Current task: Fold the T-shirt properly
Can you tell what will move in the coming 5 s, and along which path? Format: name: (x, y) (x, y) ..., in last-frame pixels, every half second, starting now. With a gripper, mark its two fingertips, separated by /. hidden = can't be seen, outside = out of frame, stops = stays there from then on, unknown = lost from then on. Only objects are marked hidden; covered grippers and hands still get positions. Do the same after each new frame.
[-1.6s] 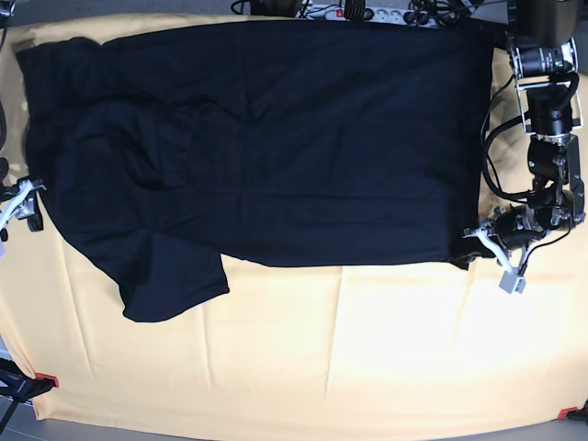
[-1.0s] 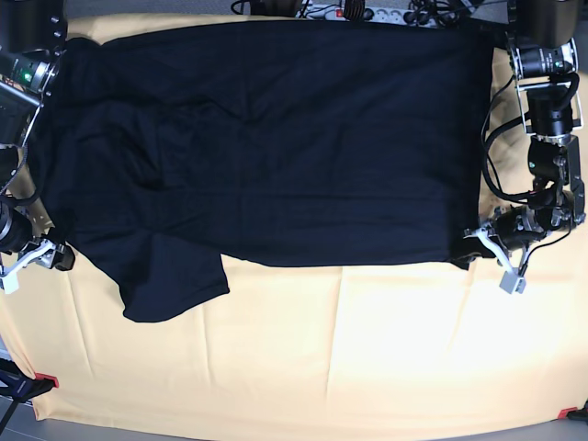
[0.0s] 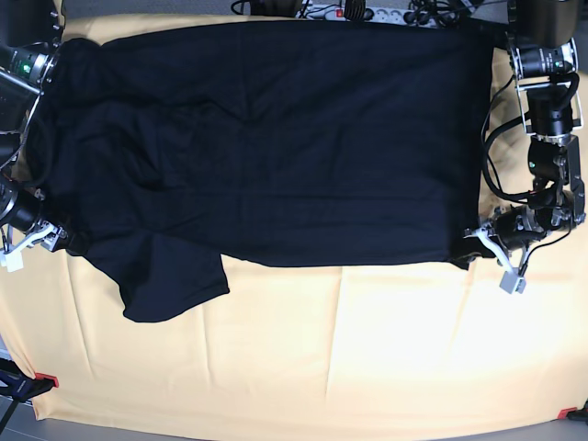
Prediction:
dark navy T-shirt: (256, 150) (258, 165) (259, 180) (261, 193) (260, 194) (258, 189) (257, 185) (260, 182) (261, 183) (263, 188) (256, 184)
robot's left gripper: (453, 258)/(452, 258) (453, 261)/(452, 261) (461, 301)/(460, 301) (468, 318)/(466, 318) (455, 310)/(453, 310) (453, 292)/(452, 292) (463, 285)/(462, 285) (498, 283)/(497, 283) (495, 288)/(494, 288) (494, 292)/(494, 292) (481, 268)/(480, 268)
robot's right gripper: (91, 248)/(74, 240) (83, 249)/(81, 248) (66, 272)/(64, 271) (67, 305)/(65, 304) (79, 290)/(76, 290) (69, 289)/(67, 289) (68, 261)/(65, 261) (70, 268)/(68, 267) (70, 272)/(68, 272) (59, 285)/(57, 285) (47, 295)/(45, 295)

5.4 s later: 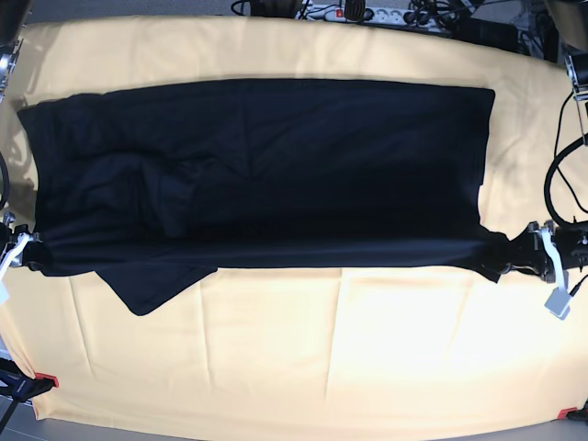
dark navy T-shirt: (256, 178) (249, 167) (250, 165) (248, 161) (245, 159) stops
robot's left gripper: (477, 264)/(477, 264) (464, 230)/(463, 230) (467, 231)/(466, 230) (461, 195)/(452, 185) (464, 196)/(448, 178) stops
robot's right gripper: (50, 276)/(48, 276) (58, 253)/(55, 253) (60, 225)/(57, 226) (63, 222)/(54, 223) (46, 284)/(25, 285) (101, 280)/(71, 278) (109, 273)/(79, 269) (129, 270)/(103, 266) (141, 268)/(127, 268) (147, 284)/(145, 284) (144, 240)/(143, 241)

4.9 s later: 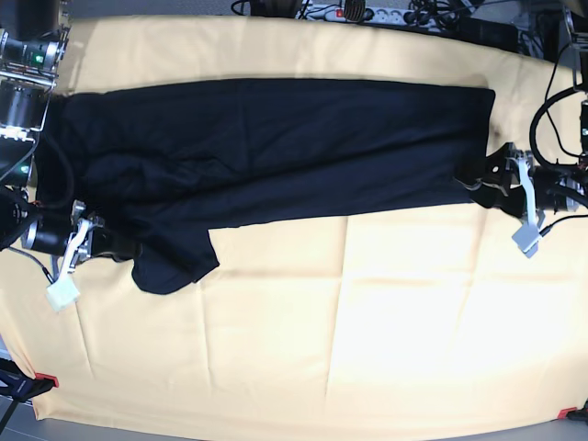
dark navy T-shirt: (247, 157) (254, 152) stops
robot's left gripper: (463, 196)/(448, 177) (463, 197)/(448, 177) (463, 197)/(448, 178) (476, 199)/(460, 180) (511, 202)/(494, 181) (545, 213)/(528, 191) (560, 229)/(542, 207) (532, 201)/(515, 185) (557, 184)/(541, 181) (511, 153)/(498, 154) (505, 151)/(492, 152)
robot's right gripper: (140, 258)/(139, 259) (147, 182)/(146, 184) (140, 150)/(139, 152) (125, 125)/(123, 127) (92, 133)/(91, 135) (116, 129)/(98, 148) (93, 172)/(86, 179) (112, 168)/(111, 169) (99, 170)/(97, 171) (92, 171)/(90, 172) (89, 171)/(88, 172)

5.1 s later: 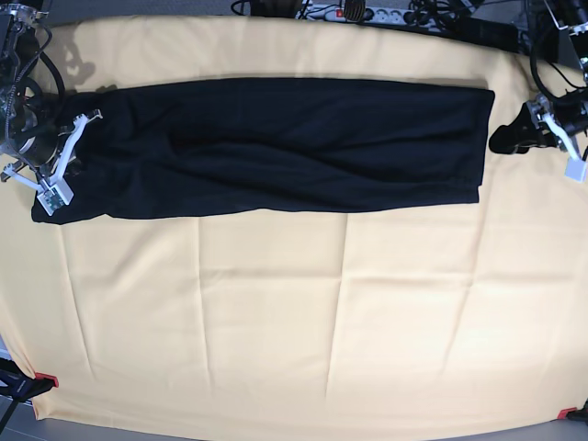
dark navy T-shirt: (254, 148) (254, 148) (255, 148) (256, 148) (273, 152) (316, 162) (333, 167) (311, 164) (292, 163) (279, 163) (277, 163)
robot's left gripper: (499, 151)/(486, 151) (481, 152)/(467, 151) (474, 150)/(459, 149) (447, 148)/(432, 145) (436, 158)/(435, 158) (522, 192)/(521, 192) (521, 213)/(520, 212) (478, 211)/(477, 211) (411, 207)/(410, 206) (368, 208)/(367, 207) (346, 208)/(334, 191)
robot's right gripper: (89, 171)/(88, 172) (85, 163)/(84, 163) (84, 163)/(83, 164) (84, 163)/(83, 164) (84, 163)/(83, 164) (85, 163)/(83, 164) (90, 165)/(89, 166) (99, 164)/(97, 164) stops

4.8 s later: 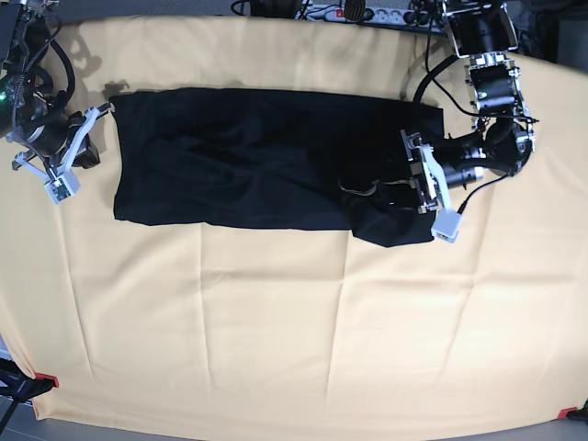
robot's left gripper: (349, 205)/(337, 189) (396, 244)/(381, 227) (431, 209)/(431, 208) (382, 153)/(381, 152) (370, 160)/(369, 160) (406, 173)/(392, 143) (415, 155)/(398, 128) (387, 147)/(386, 147) (417, 163)/(405, 136) (438, 189)/(417, 157) (404, 164)/(385, 129)
robot's right gripper: (102, 165)/(101, 166) (102, 165)/(101, 166) (103, 170)/(102, 171) (110, 172)/(109, 173) (110, 170)/(109, 170) (110, 170)/(108, 171) (110, 171)/(108, 172) (110, 171)/(109, 172) (110, 171)/(109, 172) (111, 176)/(110, 177) (111, 176)/(110, 177)

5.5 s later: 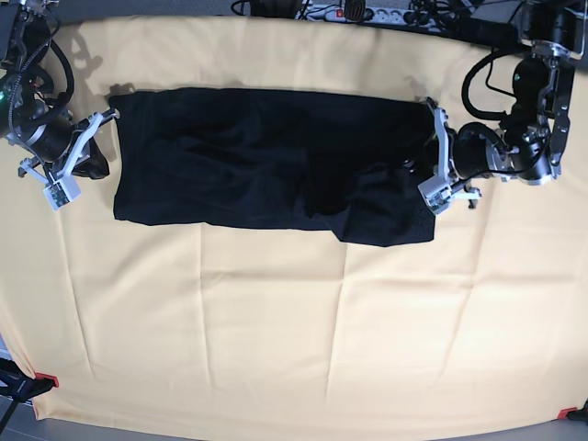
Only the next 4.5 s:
robot's left gripper: (386, 165)/(385, 164) (361, 151)/(361, 150) (310, 154)/(309, 152) (331, 160)/(322, 120) (396, 196)/(396, 195) (347, 147)/(347, 147) (316, 167)/(315, 166) (292, 113)/(291, 113) (380, 181)/(380, 181) (405, 168)/(405, 167)
robot's right gripper: (111, 176)/(110, 177) (111, 176)/(110, 177) (111, 176)/(110, 177) (111, 176)/(110, 177) (112, 178)/(110, 179) (112, 179)/(110, 180) (112, 179)/(110, 180) (111, 180)/(110, 181) (110, 177)/(97, 182) (127, 161)/(91, 162)

